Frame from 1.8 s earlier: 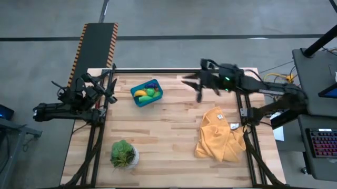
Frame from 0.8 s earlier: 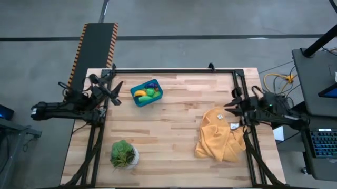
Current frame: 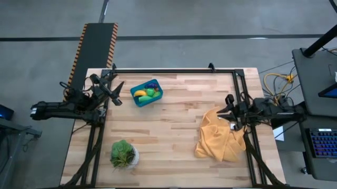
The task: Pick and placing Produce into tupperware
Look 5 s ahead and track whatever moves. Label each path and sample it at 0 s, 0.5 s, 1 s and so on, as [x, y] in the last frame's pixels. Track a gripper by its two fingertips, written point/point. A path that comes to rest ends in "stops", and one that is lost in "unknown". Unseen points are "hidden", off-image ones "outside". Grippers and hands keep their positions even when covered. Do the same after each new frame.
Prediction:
robot's left gripper: [118, 75]/[124, 81] [118, 75]/[124, 81] [125, 80]/[129, 88] [137, 98]/[137, 99] [137, 108]/[137, 108] [130, 105]/[130, 105] [132, 105]/[132, 105] [133, 107]/[133, 107] [133, 109]/[133, 109] stops
robot's right gripper: [217, 115]/[217, 113] [213, 113]/[213, 113] stops

